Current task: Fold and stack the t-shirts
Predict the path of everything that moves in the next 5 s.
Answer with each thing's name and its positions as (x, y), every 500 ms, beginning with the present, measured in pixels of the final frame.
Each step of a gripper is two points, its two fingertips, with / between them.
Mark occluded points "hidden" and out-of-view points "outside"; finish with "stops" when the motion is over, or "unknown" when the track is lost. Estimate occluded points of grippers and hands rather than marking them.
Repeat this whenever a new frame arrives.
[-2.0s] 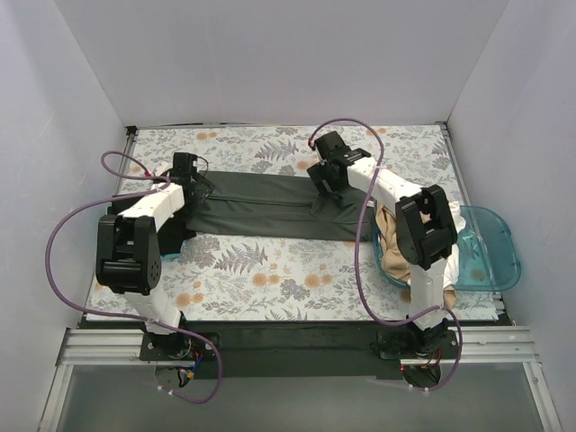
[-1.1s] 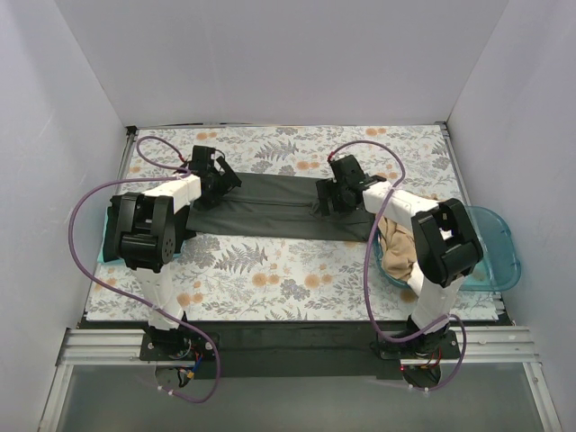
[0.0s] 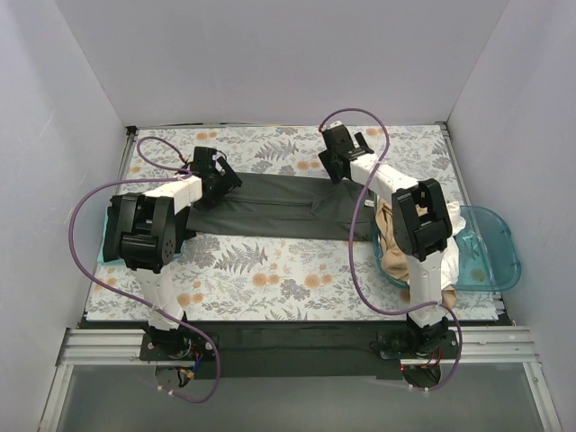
dark grey t-shirt: (280, 206) (280, 207) (278, 205) (280, 218) (283, 227) stops
robot's left gripper: (217, 203)/(238, 186) (215, 206)/(236, 189) (218, 212)/(239, 194) (258, 259)/(280, 240) (286, 288)/(314, 274) (273, 283)/(304, 271) (217, 303)/(248, 289) (224, 303)/(252, 287) (221, 305)/(250, 289) (227, 303)/(255, 287) (234, 301)/(261, 285)
robot's right gripper: (344, 175)/(368, 162) (325, 211)/(351, 207) (319, 205)/(343, 205) (295, 172)/(313, 171) (278, 166)/(296, 164) (292, 158)/(314, 153) (301, 279)/(323, 266) (284, 293)/(294, 285) (295, 296)/(298, 293) (293, 291)/(293, 291) (276, 293)/(276, 293)

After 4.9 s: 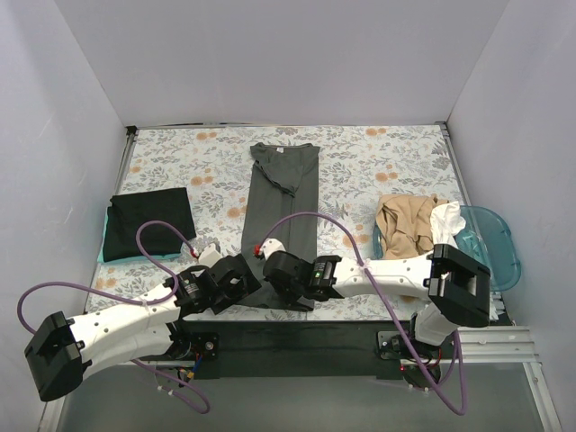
dark grey t-shirt: (281, 229) (280, 228) (280, 228) (280, 228) (282, 233) (284, 241) (283, 235) (284, 221) (284, 215) (284, 211) (284, 209)
robot's left gripper: (233, 302)/(260, 285) (234, 302)/(260, 286) (227, 305)/(255, 289) (230, 303)/(249, 292) (242, 297)/(243, 296) (253, 317)/(255, 317) (247, 305)/(249, 304) (263, 252)/(265, 251) (257, 219)/(258, 218) (253, 209)/(254, 208) (250, 208)/(262, 199)
robot's right gripper: (281, 293)/(281, 293) (266, 298)/(273, 292) (274, 303)/(297, 285) (298, 311)/(315, 300) (303, 307)/(304, 306) (313, 321)/(313, 321) (310, 297)/(310, 297) (308, 262)/(308, 262) (313, 234)/(313, 234) (314, 223)/(314, 223) (307, 218)/(321, 215)

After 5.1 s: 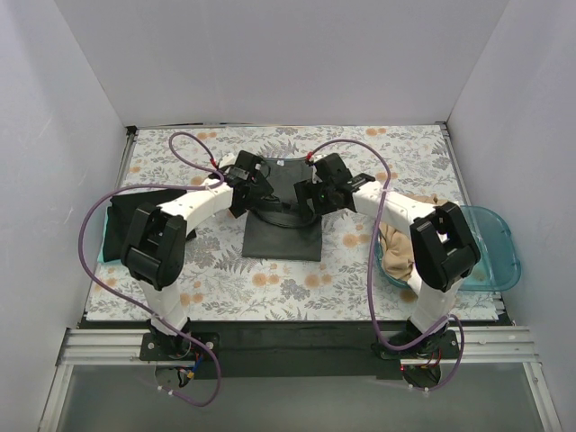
dark grey t-shirt: (284, 209) (284, 209) (284, 209) (284, 208) (284, 208) (284, 208) (284, 208) (284, 209) (284, 218) (287, 251) (289, 246)
robot's left gripper: (245, 210)/(266, 195) (230, 237)/(253, 217) (219, 271)/(242, 250) (216, 274)/(239, 253) (225, 269)/(244, 253) (241, 257)/(248, 251) (248, 251)/(249, 250) (245, 254)/(246, 253) (244, 266)/(245, 265) (243, 298)/(244, 297) (244, 278)/(245, 277)
robot's right gripper: (301, 216)/(326, 208) (283, 239)/(303, 228) (277, 239)/(298, 227) (279, 194)/(303, 183) (312, 222)/(339, 217) (308, 250)/(330, 246) (306, 258)/(320, 255) (312, 256)/(320, 253) (313, 268)/(313, 268) (317, 308)/(317, 308) (317, 291)/(317, 291)

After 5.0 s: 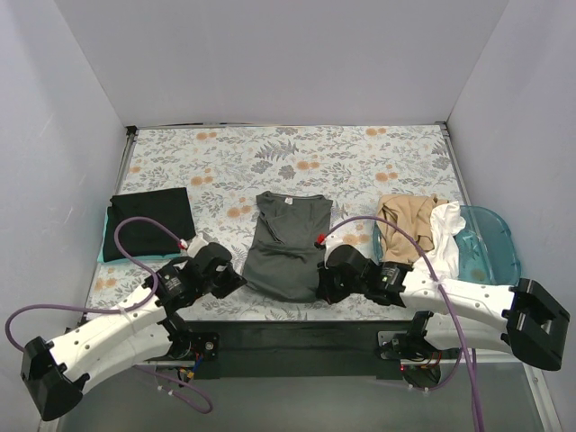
dark grey t-shirt: (289, 247) (290, 231) (288, 221) (288, 217) (289, 215) (289, 213) (289, 214) (294, 231) (299, 254) (301, 264) (301, 264)
robot's left gripper: (243, 281)/(245, 280) (249, 236)/(250, 235) (247, 200)/(248, 198) (254, 183)/(255, 182) (258, 179)/(259, 178) (246, 181)/(268, 165) (264, 194)/(286, 178) (267, 226)/(289, 210) (256, 264)/(282, 249) (233, 263)/(259, 246) (257, 268)/(274, 261)
robot's right gripper: (317, 293)/(317, 293) (323, 250)/(323, 250) (323, 229)/(323, 229) (327, 215)/(327, 215) (328, 205)/(328, 205) (320, 192)/(341, 191) (300, 206)/(320, 205) (303, 217)/(323, 215) (312, 246)/(333, 239) (333, 234)/(356, 226) (339, 244)/(364, 238)

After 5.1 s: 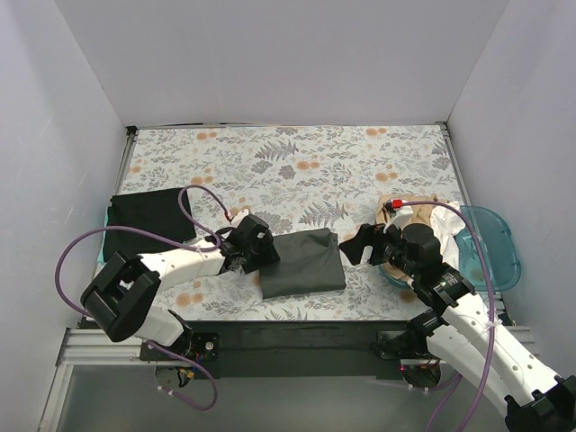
dark grey t-shirt: (301, 264) (311, 261) (284, 253) (250, 237) (214, 215) (185, 207) (173, 206) (165, 210) (159, 214) (150, 214) (150, 214)
robot's left gripper: (263, 265)/(278, 258) (282, 258)/(284, 258) (253, 249)/(255, 249) (214, 231)/(216, 230) (190, 198)/(192, 199) (166, 190)/(168, 191) (157, 186)/(159, 186) (134, 188)/(137, 189) (122, 204)/(124, 203) (115, 212)/(119, 211) (99, 209)/(127, 196)
robot's right gripper: (340, 244)/(365, 238) (347, 244)/(373, 239) (355, 243)/(384, 239) (360, 241)/(390, 238) (362, 245)/(392, 241) stops

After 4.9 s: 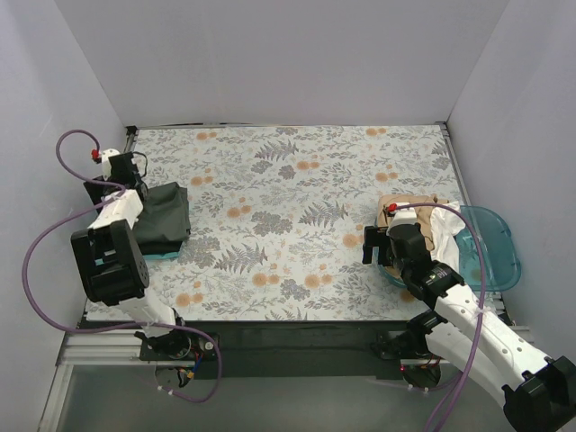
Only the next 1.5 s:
robot's left gripper: (99, 210)/(126, 198) (133, 184)/(158, 161) (202, 218)/(229, 202) (199, 216)/(226, 200)

